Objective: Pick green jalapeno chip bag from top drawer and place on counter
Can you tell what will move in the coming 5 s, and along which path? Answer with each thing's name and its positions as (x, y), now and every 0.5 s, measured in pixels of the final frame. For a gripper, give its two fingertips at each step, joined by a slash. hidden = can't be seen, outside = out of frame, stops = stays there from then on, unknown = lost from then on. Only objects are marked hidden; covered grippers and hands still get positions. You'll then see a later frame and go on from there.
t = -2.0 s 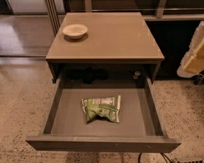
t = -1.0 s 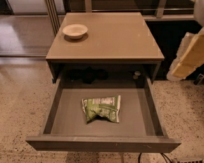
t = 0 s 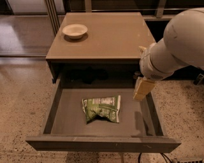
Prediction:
robot gripper: (136, 99)/(140, 47) (134, 101)/(136, 51) (125, 107)/(124, 62) (119, 112)/(118, 70) (113, 117)/(111, 78) (109, 121)/(106, 84) (106, 123)/(103, 86) (99, 126)/(93, 91) (94, 123)/(90, 96) (92, 118)/(90, 100) (92, 115)/(90, 102)

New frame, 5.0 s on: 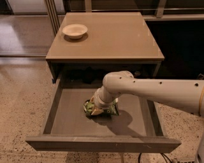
robot gripper: (92, 115)/(90, 102) (90, 112)/(89, 101) (90, 112)/(88, 100) (90, 112)/(88, 100) (90, 111)/(88, 99) (90, 111)/(89, 99) (90, 111)/(89, 99) (90, 111)/(89, 100) (90, 112)/(88, 101) (89, 116)/(87, 104) (89, 111)/(88, 100)

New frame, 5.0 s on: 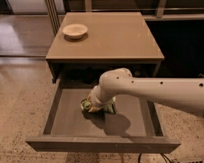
green jalapeno chip bag: (98, 105) (98, 106) (98, 106) (98, 106) (98, 108) stops
robot gripper: (89, 111)/(88, 100) (88, 112)/(87, 100) (88, 112)/(87, 100) (88, 112)/(87, 100) (91, 119)/(86, 94) (94, 124)/(85, 87) (97, 122)/(87, 85) (102, 115)/(91, 75) (105, 114)/(92, 74) (101, 118)/(90, 81) (98, 117)/(89, 87)

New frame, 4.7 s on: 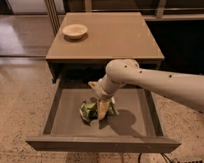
green jalapeno chip bag: (98, 110) (97, 109) (97, 107) (97, 106) (98, 105) (98, 105) (97, 105) (97, 104) (97, 105) (97, 106) (96, 107)
robot gripper: (100, 119)/(89, 83) (97, 115)/(89, 89) (94, 111)/(90, 94) (92, 108)/(90, 98) (92, 106)/(91, 97) (92, 106)/(90, 97) (92, 106)/(90, 97) (92, 105)/(90, 96) (92, 106)/(89, 96) (92, 109)/(89, 95) (92, 111)/(88, 95)

